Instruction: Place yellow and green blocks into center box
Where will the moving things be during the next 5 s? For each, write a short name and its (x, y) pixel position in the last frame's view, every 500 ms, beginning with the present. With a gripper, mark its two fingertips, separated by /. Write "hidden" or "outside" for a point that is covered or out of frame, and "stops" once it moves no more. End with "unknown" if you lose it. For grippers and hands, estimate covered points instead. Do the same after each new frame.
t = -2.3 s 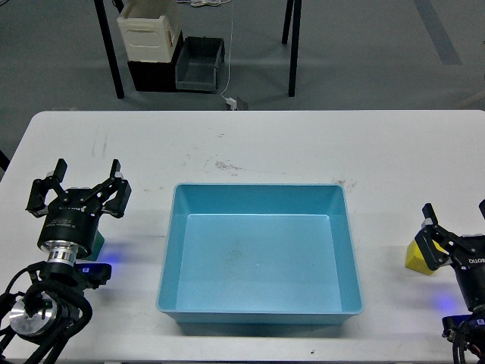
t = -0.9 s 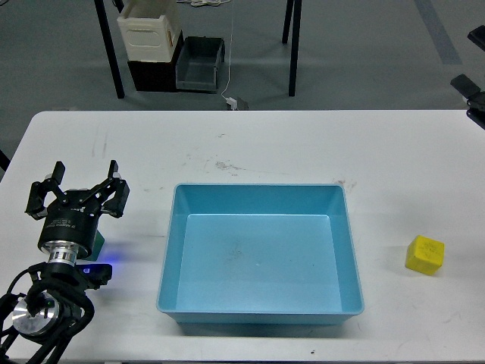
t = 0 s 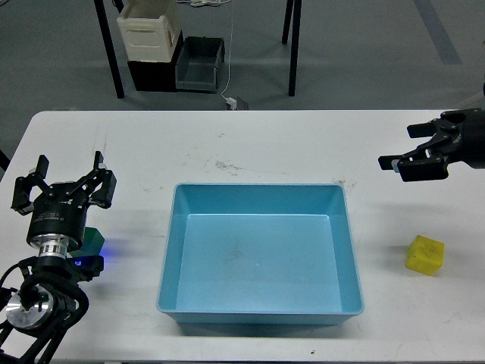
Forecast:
yellow block: (424, 255) (424, 255) (424, 255) (424, 255) (423, 256) (414, 225) (377, 151) (333, 192) (290, 234) (271, 251) (271, 252)
robot's left gripper: (51, 156)/(102, 154) (50, 149)/(102, 147) (51, 149)/(102, 147) (50, 153)/(101, 150) (49, 154)/(100, 152) (48, 155)/(99, 152) (48, 155)/(99, 152) (47, 144)/(98, 142) (40, 139)/(92, 136) (22, 131)/(76, 130) outside/(22, 103)
robot's right gripper: (380, 155)/(407, 128) (416, 238)/(436, 202) (407, 267)/(421, 229) (419, 276)/(430, 237) (422, 279)/(432, 248) (418, 262)/(419, 259) (370, 145)/(371, 143) (271, 210)/(271, 207) (274, 268)/(276, 240) (265, 254)/(272, 213) (187, 171)/(207, 129)

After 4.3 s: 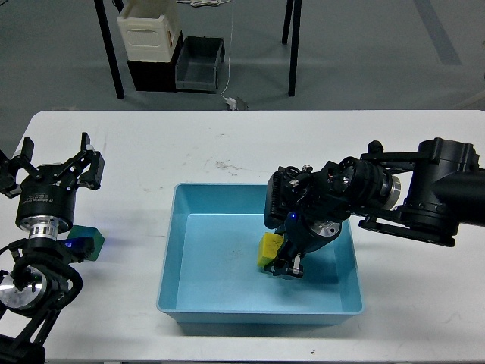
green block: (84, 243) (84, 243) (84, 243) (84, 243) (84, 243) (84, 243) (84, 243) (86, 243) (95, 241) (103, 219) (136, 168)
robot's left gripper: (31, 136)/(84, 133) outside/(39, 100) (10, 46)/(44, 95) (79, 70)/(66, 84) (108, 185)/(80, 169) (80, 248)/(55, 217) (72, 252)/(45, 224) (91, 259)/(66, 232) (99, 251)/(80, 232) (108, 235)/(101, 228) (127, 152)/(120, 144)
robot's right gripper: (271, 269)/(276, 228) (212, 182)/(229, 141) (182, 131)/(209, 103) (312, 19)/(306, 50) (468, 86)/(421, 121) outside/(462, 133) outside/(460, 134) outside/(462, 135) outside/(462, 139) outside/(462, 141) outside/(462, 143)

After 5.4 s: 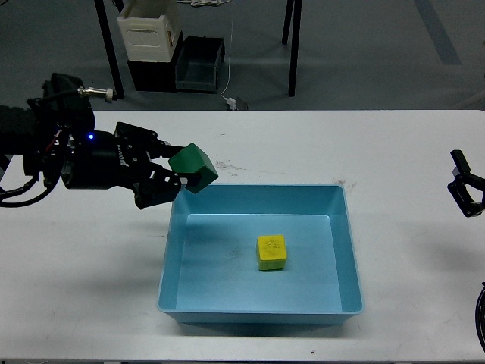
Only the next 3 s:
green block: (193, 168) (236, 246) (217, 259) stops
robot's left gripper: (213, 170)/(208, 158) (241, 246)/(239, 230) (228, 260)/(219, 219) (299, 167)/(277, 160) (148, 50)/(184, 92) (93, 117)/(143, 133) (85, 153)/(136, 157)
robot's right gripper: outside/(458, 150) outside/(454, 150) outside/(447, 148) (467, 129)/(413, 159) (448, 136)/(393, 155) (460, 178)/(407, 184) (473, 202)/(421, 205)

